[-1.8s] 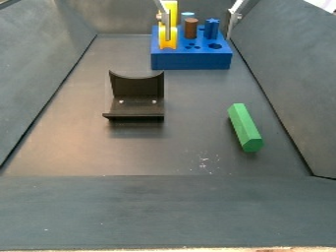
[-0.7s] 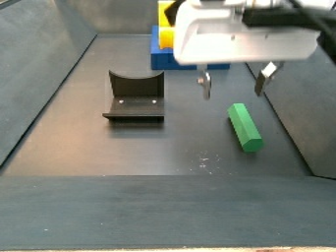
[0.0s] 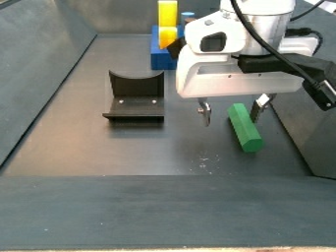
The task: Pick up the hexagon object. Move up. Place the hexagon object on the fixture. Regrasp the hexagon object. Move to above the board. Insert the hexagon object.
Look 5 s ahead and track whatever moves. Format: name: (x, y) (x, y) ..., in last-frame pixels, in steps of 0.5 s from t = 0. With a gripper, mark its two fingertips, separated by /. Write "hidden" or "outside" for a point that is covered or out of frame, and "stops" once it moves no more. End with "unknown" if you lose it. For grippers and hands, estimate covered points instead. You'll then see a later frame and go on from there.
green hexagonal peg: (245, 127) (245, 128) (245, 128) (244, 126) (246, 127) (249, 114) (253, 101) (258, 84) (266, 60) (265, 39) (229, 30)
gripper: (209, 122)/(250, 119) (220, 133)/(261, 129) (234, 142)/(259, 139) (237, 140)/(256, 138) (238, 140)/(256, 138) (240, 129)/(259, 127) (244, 114)/(264, 113) (250, 97)/(272, 95) (259, 73)/(283, 72) (243, 51)/(268, 52) (209, 39)/(231, 42)

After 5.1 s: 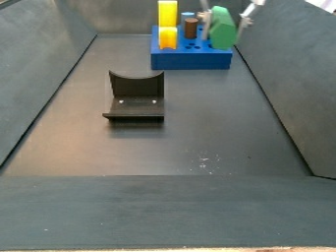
green hexagonal peg: (222, 28) (194, 24) (175, 22) (160, 19) (145, 18) (136, 33) (135, 55) (134, 79) (134, 89) stops
gripper: (204, 37)/(226, 41) (179, 33)/(200, 36) (162, 33)/(183, 35) (146, 33)/(168, 34) (133, 32)/(155, 32) (124, 44)/(145, 43) (126, 77)/(145, 77) (119, 99)/(150, 98) (111, 83)/(151, 83) (105, 56)/(150, 56) (106, 26)/(151, 25)

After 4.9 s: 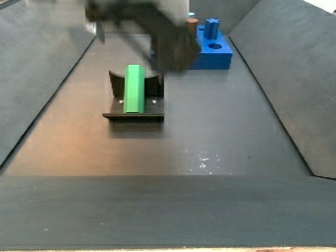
gripper: (105, 35)/(150, 33) (110, 8)/(153, 6) (110, 10)/(154, 6) (110, 11)/(154, 7) (110, 9)/(156, 7) (110, 7)/(157, 5) (109, 6)/(157, 3) (114, 26)/(159, 21) (118, 57)/(160, 53) (120, 79)/(159, 75) (120, 86)/(157, 83)

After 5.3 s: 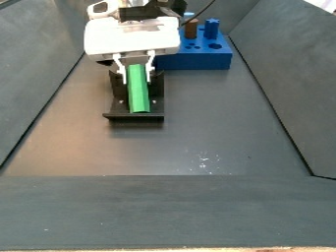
green hexagonal peg: (138, 88) (132, 68) (124, 32) (119, 2) hidden hidden hidden hidden hidden hidden (212, 4)
gripper: (130, 84)/(147, 83) (122, 59)/(141, 58) (115, 26)/(136, 27) outside outside outside outside outside outside outside outside

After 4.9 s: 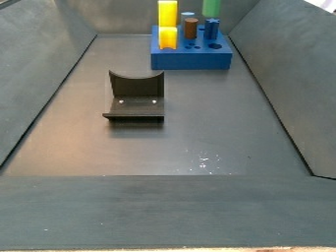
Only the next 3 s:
green hexagonal peg: (212, 1) (211, 14) (211, 21) (219, 22) (221, 26) (219, 28) (216, 33)
gripper: outside (204, 7)/(218, 9) (204, 16)/(217, 18) (213, 15)/(226, 17) (214, 20)/(227, 22) (213, 21)/(226, 23) (209, 28)/(222, 29)

